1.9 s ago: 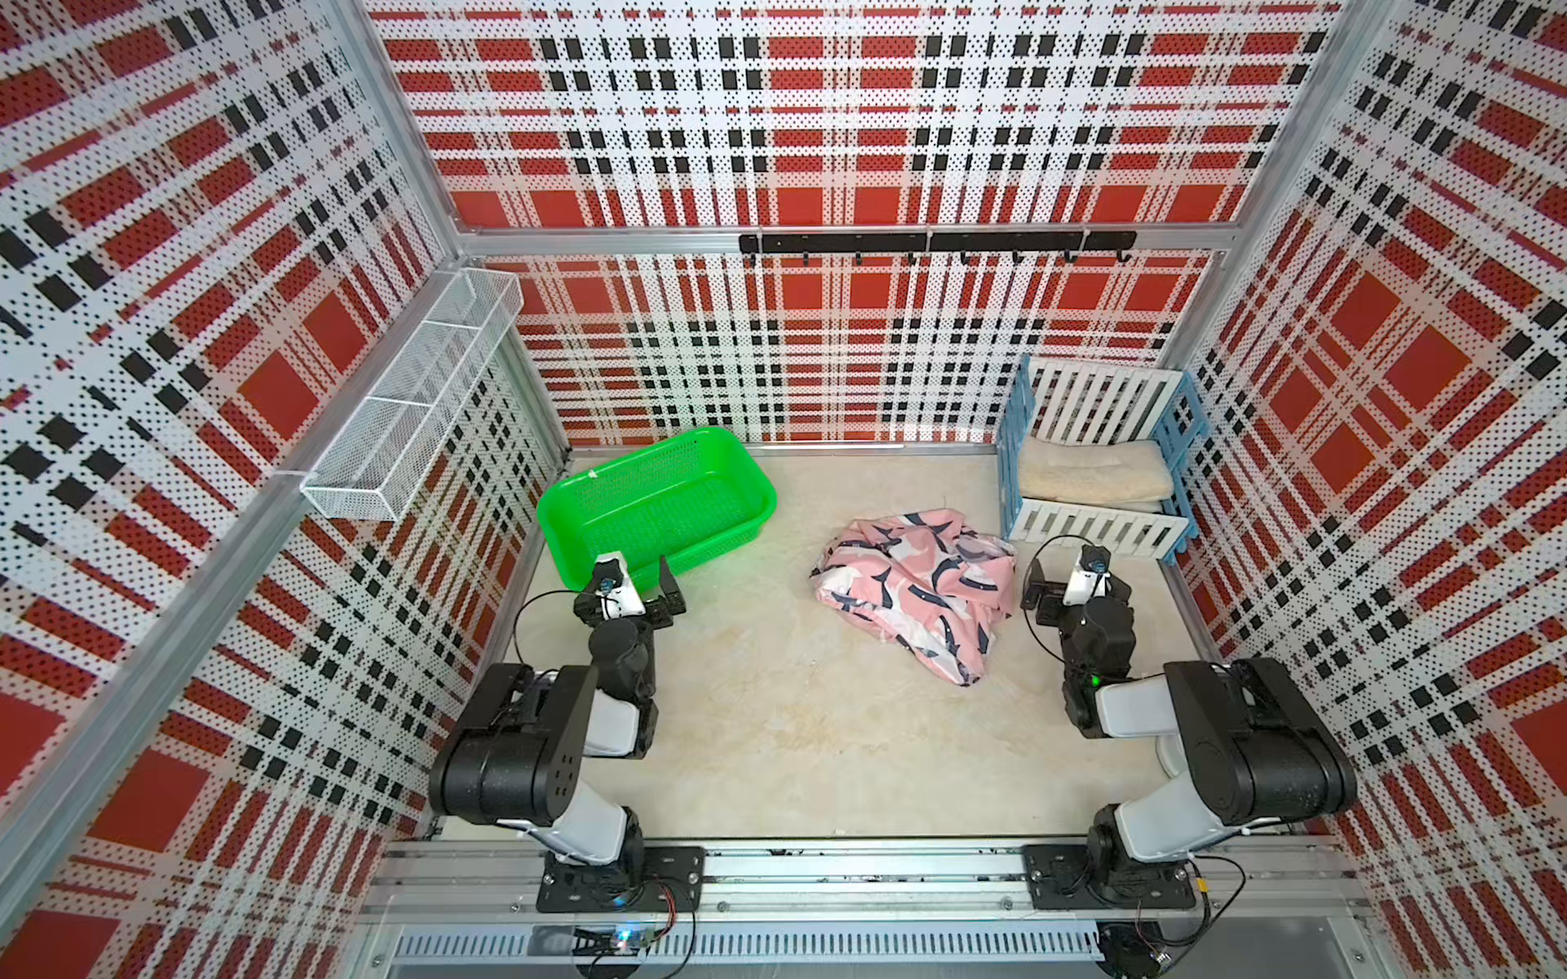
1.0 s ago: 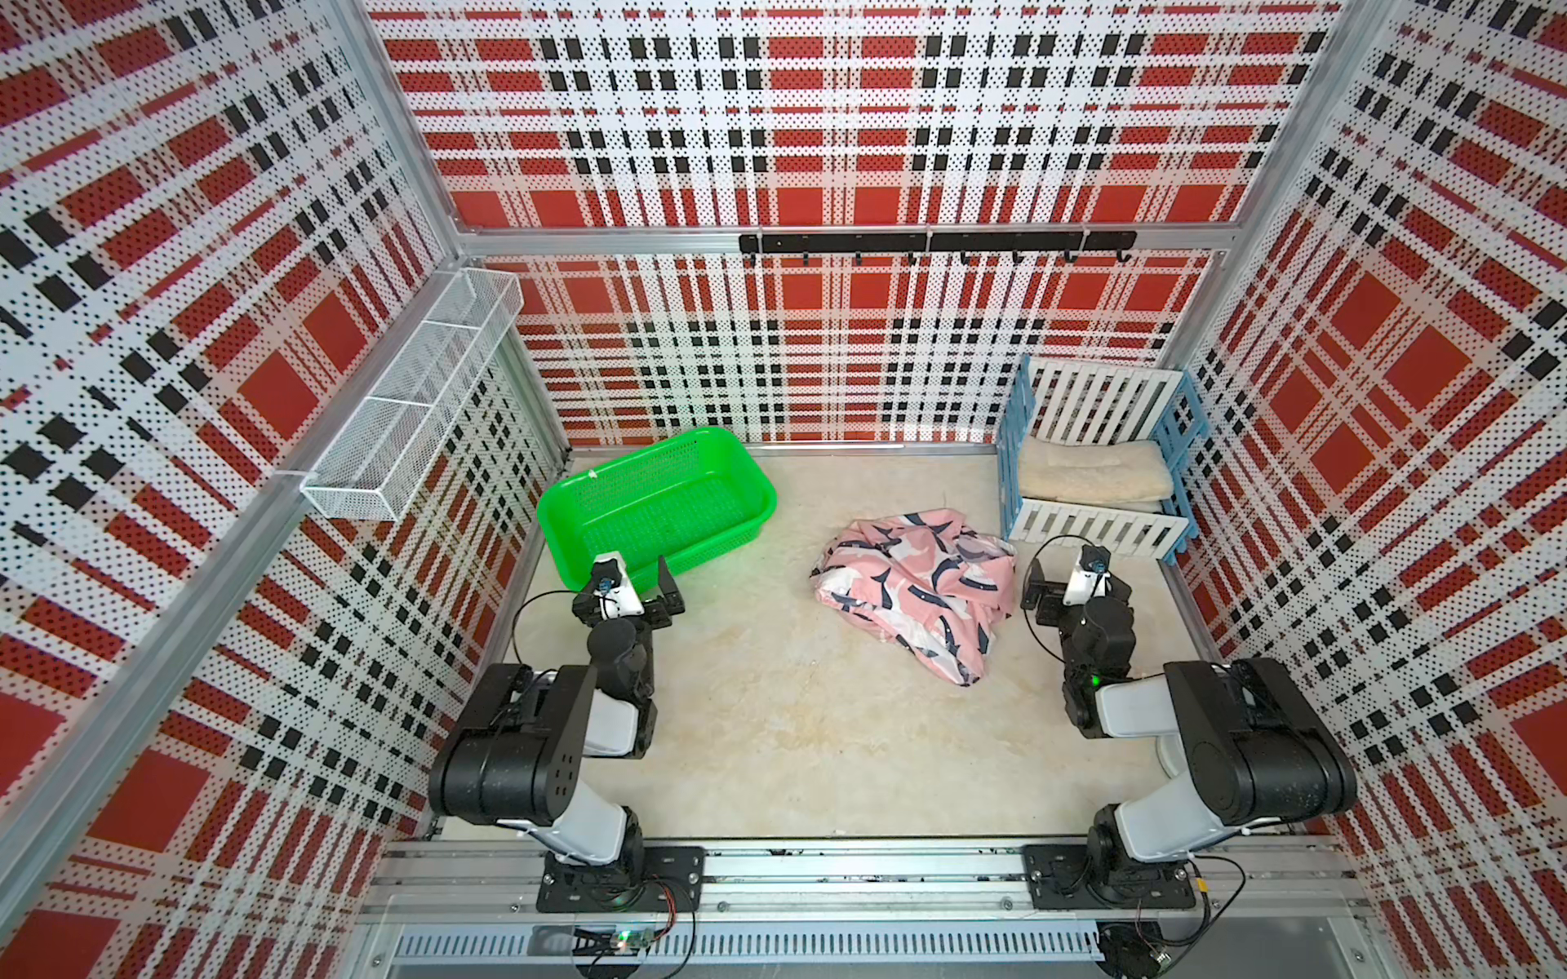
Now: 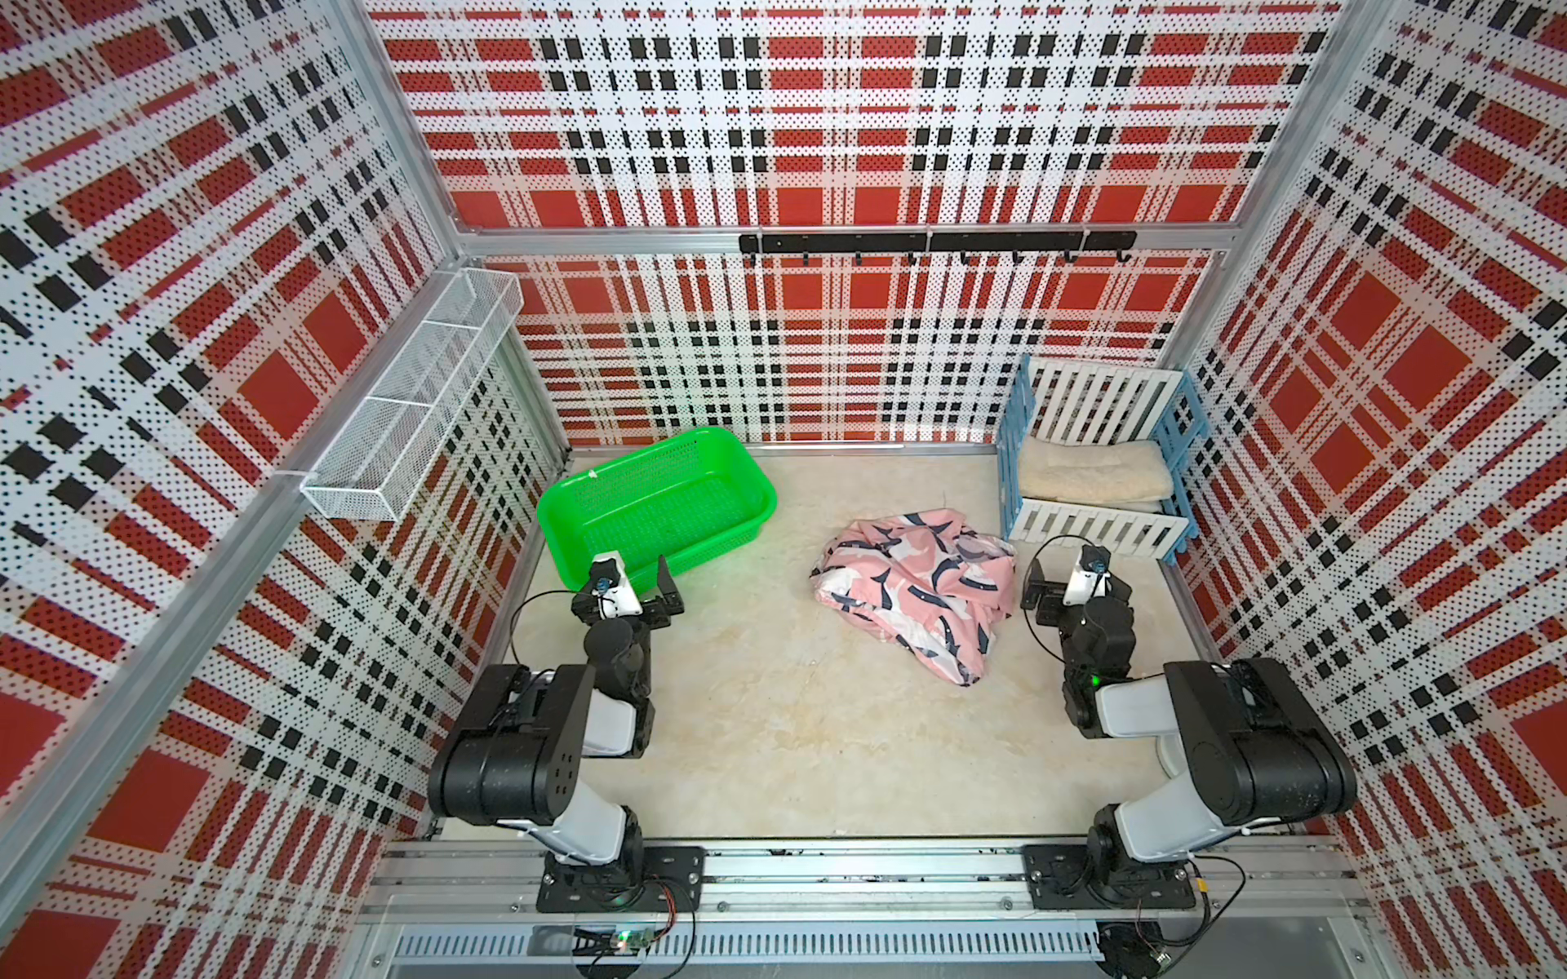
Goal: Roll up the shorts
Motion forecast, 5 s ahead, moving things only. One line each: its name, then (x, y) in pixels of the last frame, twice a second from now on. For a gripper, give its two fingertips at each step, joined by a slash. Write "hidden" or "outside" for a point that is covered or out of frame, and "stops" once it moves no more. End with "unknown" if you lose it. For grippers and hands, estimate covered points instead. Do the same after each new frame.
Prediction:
pink shark-print shorts: (921, 587) (921, 587) (921, 587) (921, 587) (921, 587) (903, 571) (865, 529) (853, 521) (880, 563) (901, 597) (901, 597)
robot's left gripper: (598, 572)/(659, 560) (576, 546)/(635, 517) (694, 513)/(747, 496) (786, 533)/(832, 530) (827, 586)/(850, 586) (836, 540)/(836, 540) (702, 315)/(703, 315) (749, 374)/(759, 371) (748, 467)/(784, 459) (607, 551)/(638, 529) (624, 554)/(655, 534)
robot's right gripper: (1037, 561)/(1100, 569) (1037, 484)/(1097, 490) (940, 538)/(983, 533) (921, 595)/(960, 587) (942, 647)/(979, 641) (950, 596)/(952, 596) (958, 387)/(960, 385) (933, 372)/(947, 373) (868, 526)/(893, 518) (783, 669)/(807, 653) (804, 684)/(826, 671)

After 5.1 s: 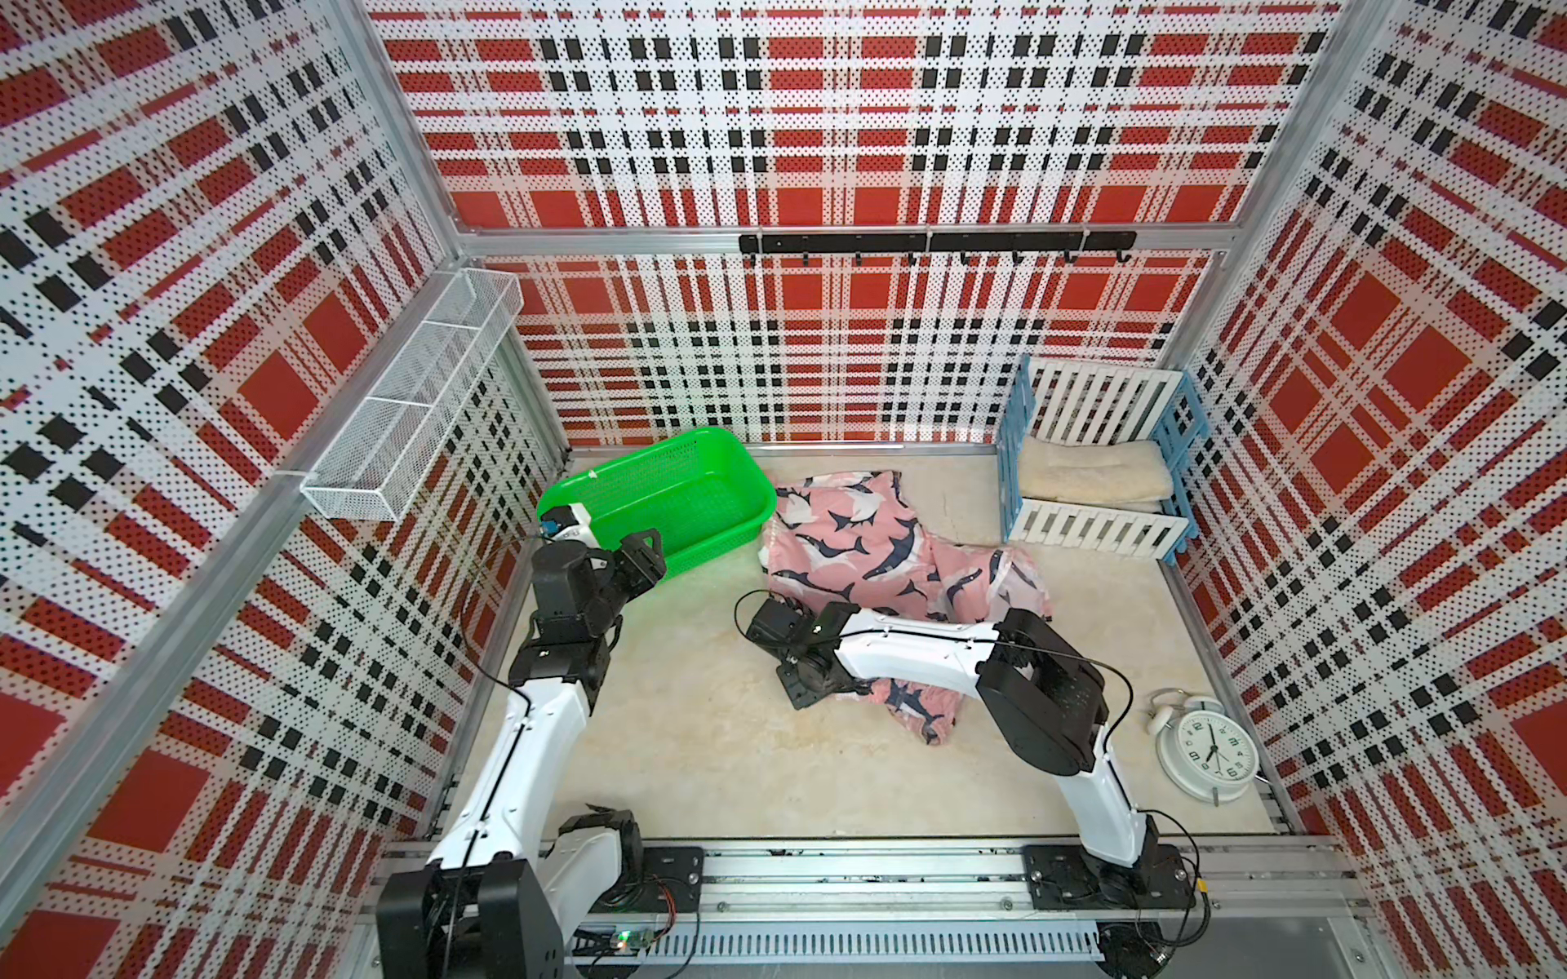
pink shark-print shorts: (901, 597) (828, 631) (812, 647) (796, 663) (783, 676) (804, 626) (883, 444) (873, 523) (881, 553) stops
robot's left gripper: (625, 553)/(656, 534) (645, 532)/(677, 515) (694, 498)/(730, 486) (790, 554)/(827, 556) (831, 589)/(854, 597) (862, 537)/(863, 538) (823, 289)/(824, 289) (772, 570)/(805, 570) (781, 600)/(817, 597) (780, 651)/(814, 643) (783, 617)/(783, 617)
robot's right gripper: (808, 684)/(818, 679) (725, 481)/(728, 480) (907, 569)/(911, 568) (927, 688)/(930, 688) (930, 687)/(933, 687) (936, 642)/(939, 642) (983, 355)/(986, 355) (937, 644)/(940, 645) (929, 658)/(957, 667) (936, 659)/(964, 672) (963, 654)/(965, 656)

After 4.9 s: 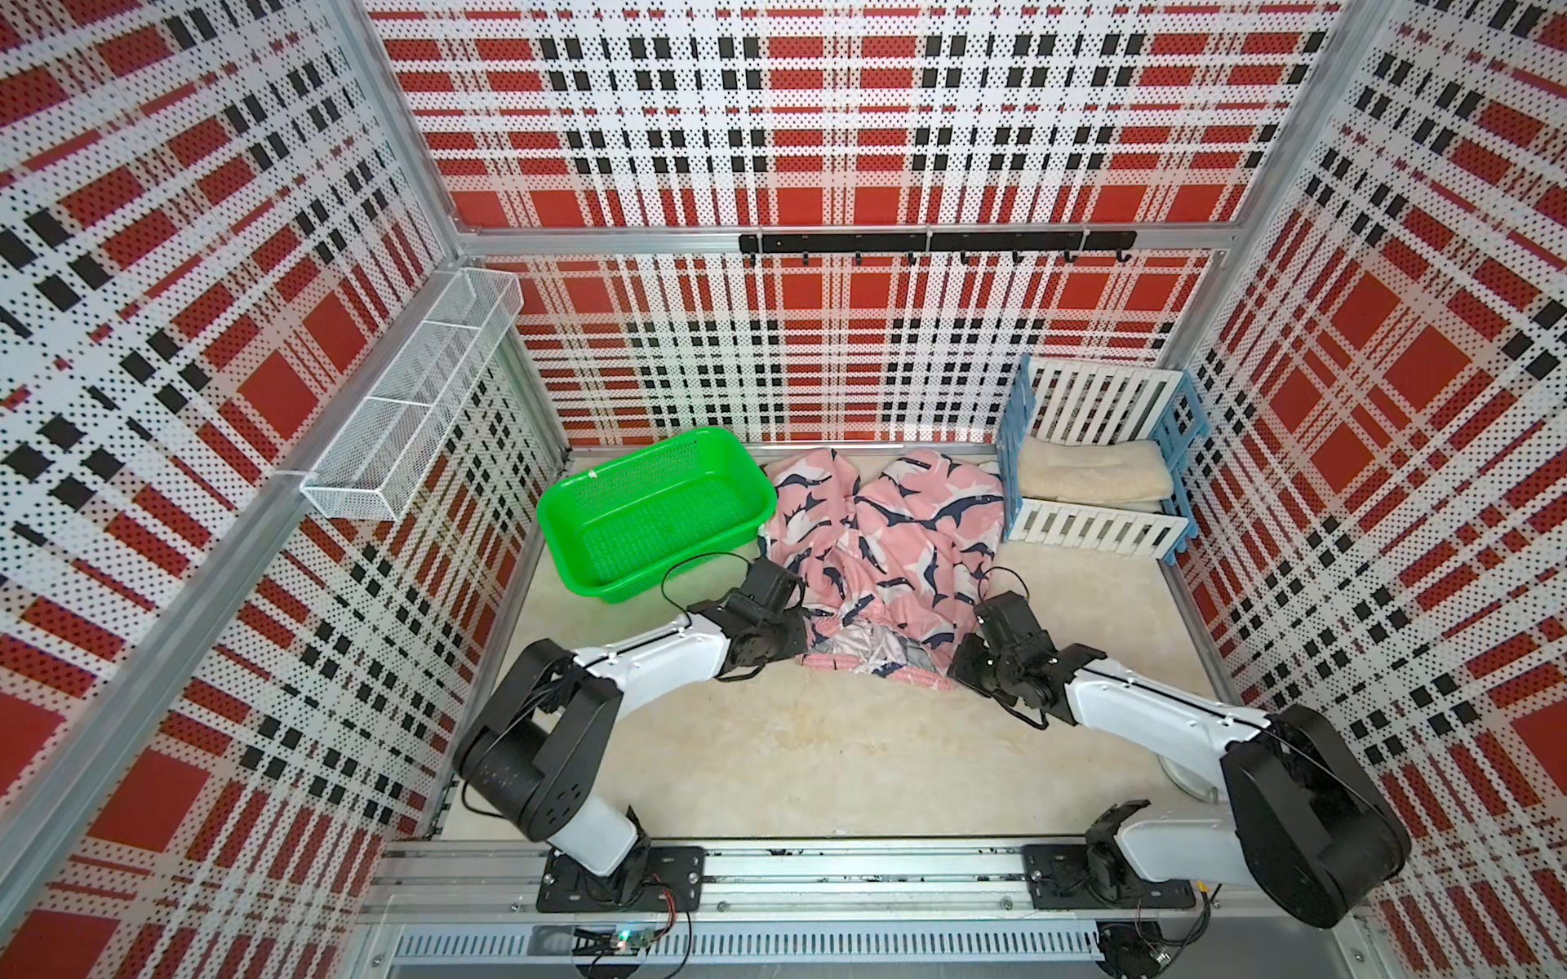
pink shark-print shorts: (884, 565) (872, 563) (875, 583) (877, 595) (877, 581) (881, 535) (880, 500) (868, 518) (884, 485) (895, 447) (881, 525)
robot's left gripper: (789, 637)/(789, 636) (740, 635)/(740, 634) (746, 681)/(765, 672) (764, 702)/(799, 686) (782, 698)/(782, 698) (749, 485)/(751, 485) (751, 400)/(753, 400) (669, 445)/(671, 446) (741, 385)/(743, 384) (757, 272)/(758, 271) (743, 600)/(744, 599)
robot's right gripper: (958, 664)/(960, 665) (986, 639)/(988, 641) (959, 674)/(971, 681) (950, 692)/(987, 715) (962, 697)/(964, 698) (981, 521)/(984, 523) (1161, 352)/(1165, 353) (1111, 443)/(1115, 442) (1007, 384)/(1011, 384) (1077, 304)/(1081, 305) (961, 610)/(964, 610)

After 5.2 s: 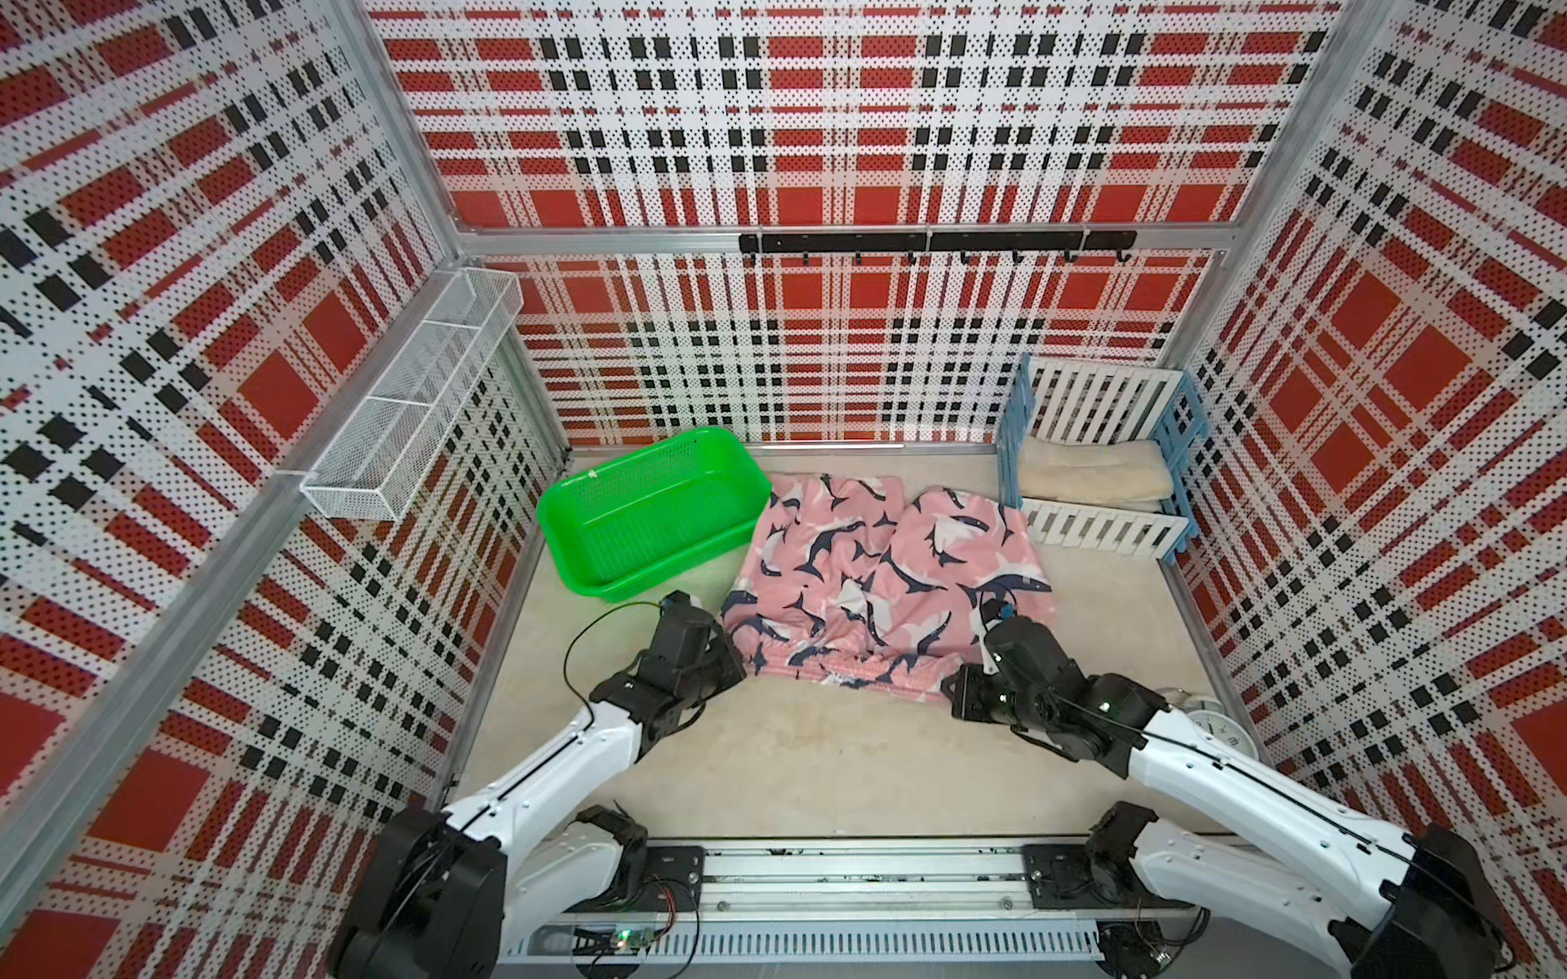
pink shark-print shorts: (884, 585) (881, 619) (879, 644) (879, 644) (879, 644) (879, 644) (880, 644) (899, 640) (927, 633) (945, 639) (919, 628)
robot's left gripper: (732, 656)/(734, 655) (720, 682)/(723, 680) (701, 599)/(721, 585) (872, 644)/(903, 654) (906, 712)/(934, 731) (911, 765)/(940, 798) (912, 785)/(933, 824) (888, 793)/(898, 812) (926, 794)/(928, 797) (912, 753)/(915, 756) (812, 729)/(815, 730)
robot's right gripper: (947, 684)/(950, 685) (918, 746)/(921, 745) (915, 661)/(942, 658) (1055, 588)/(1080, 609) (1075, 589)/(1097, 612) (1073, 589)/(1083, 600) (1076, 597)/(1077, 598) (1078, 596)/(1079, 597) (1151, 564)/(1153, 566) (1142, 478)/(1144, 480) (933, 439)/(935, 440)

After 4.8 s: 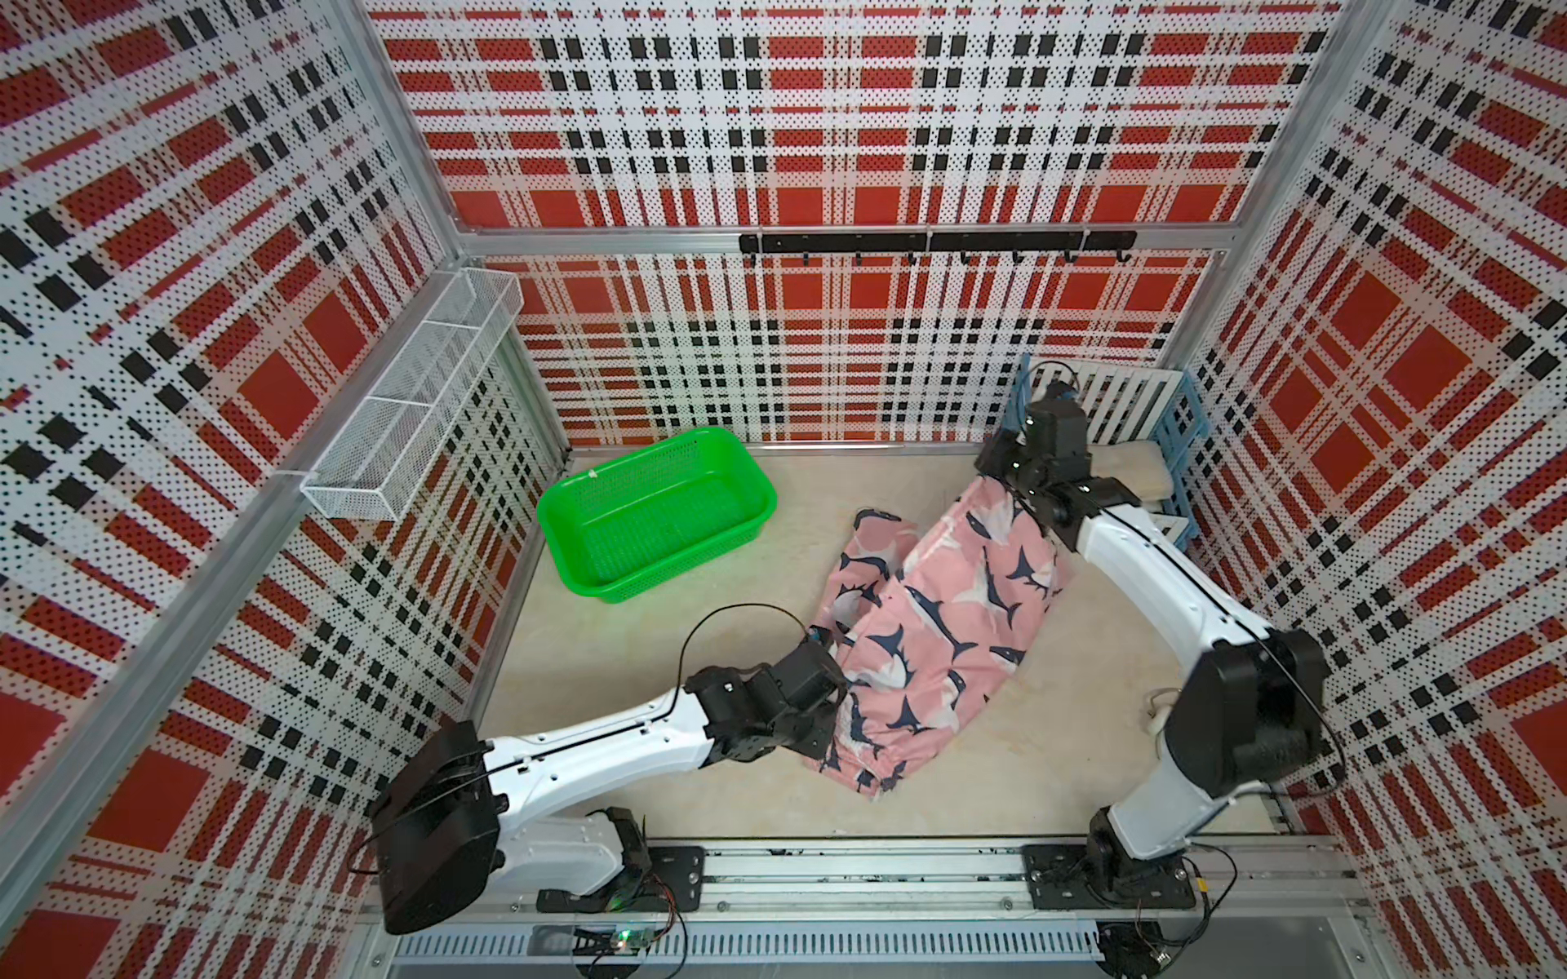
pink shark-print shorts: (933, 629) (891, 627) (864, 627) (857, 627) (857, 627) (874, 624) (889, 624) (891, 624) (882, 623) stops
robot's left gripper: (819, 720)/(821, 722) (797, 733)/(800, 733) (773, 745)/(796, 745) (751, 604)/(782, 598) (761, 506)/(789, 503) (785, 492)/(810, 491) (848, 508)/(870, 508) (862, 517)/(862, 517) (826, 509)/(827, 509) (803, 515)/(826, 515) (833, 552)/(841, 553)
robot's right gripper: (992, 443)/(994, 443) (875, 458)/(876, 458) (797, 463)/(813, 470) (831, 424)/(855, 428) (926, 559)/(959, 569) (957, 599)/(959, 600) (970, 596)/(994, 605) (976, 590)/(999, 598) (980, 591)/(1003, 600) (932, 587)/(957, 580) (917, 696)/(916, 633)

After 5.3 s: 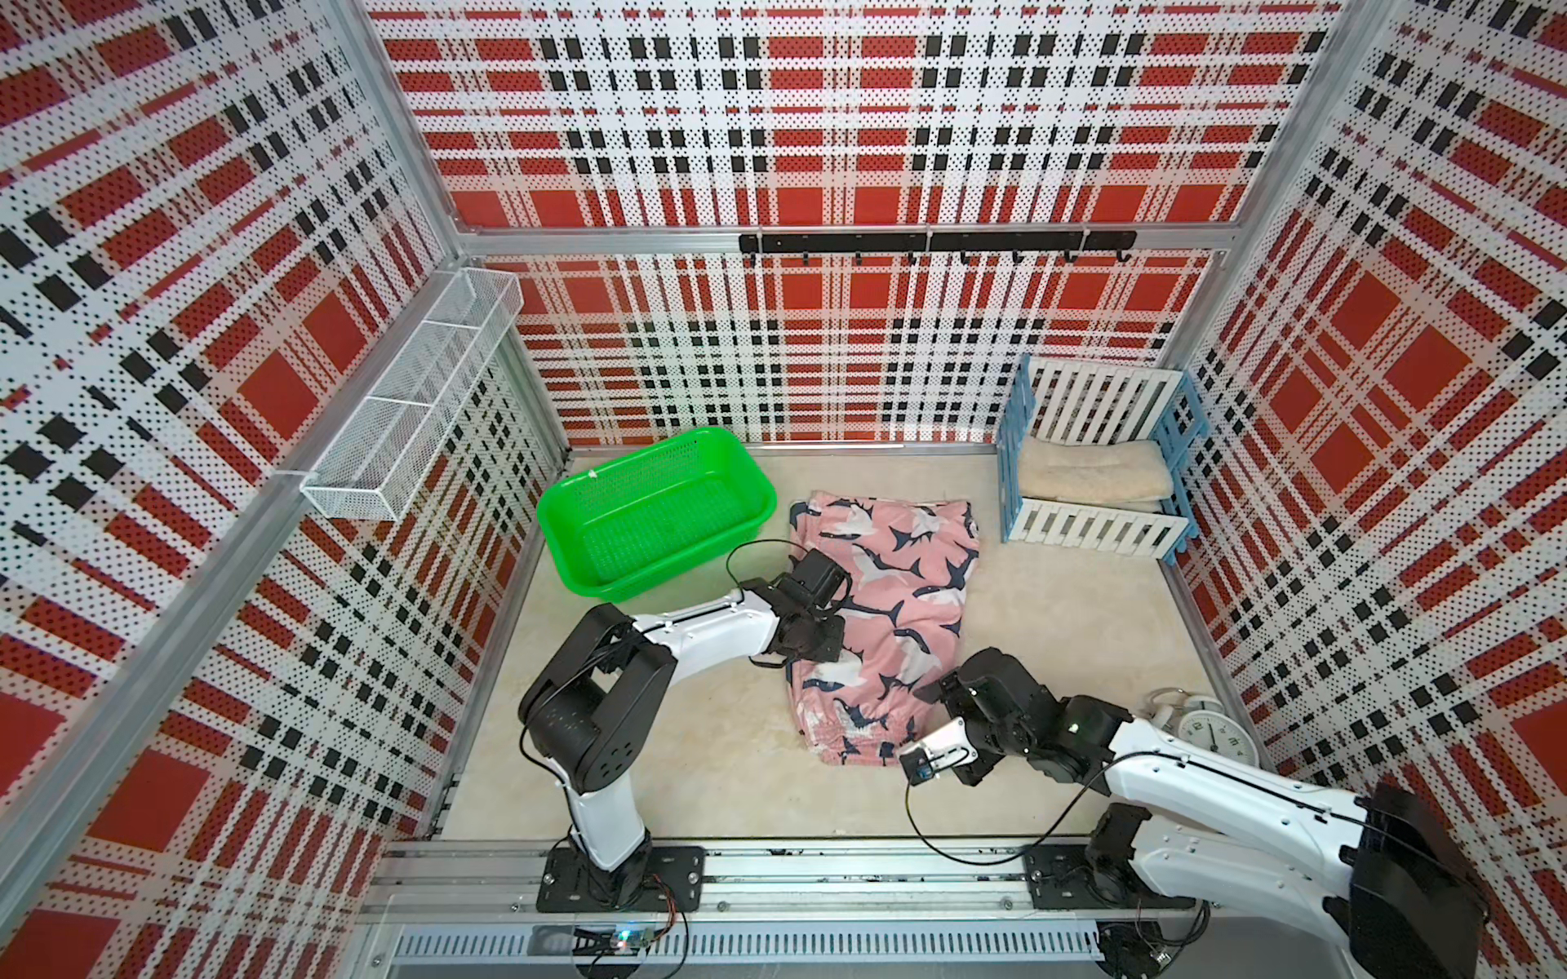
robot's left gripper: (821, 643)/(825, 643) (825, 640)/(829, 640) (817, 636)/(828, 638) (847, 628)/(878, 648) (827, 672)/(863, 736) (849, 692)/(861, 755) (864, 695)/(869, 711) (854, 682)/(858, 689) (845, 671)/(849, 674) (856, 683)/(861, 684) (856, 688)/(861, 689)
robot's right gripper: (941, 750)/(917, 693) (911, 756)/(882, 710) (888, 746)/(886, 739) (912, 725)/(911, 717) (925, 710)/(926, 702) (927, 706)/(927, 698) (928, 704)/(929, 696) (910, 668)/(913, 663) (912, 682)/(917, 680) (921, 676)/(952, 676) (905, 710)/(910, 665)

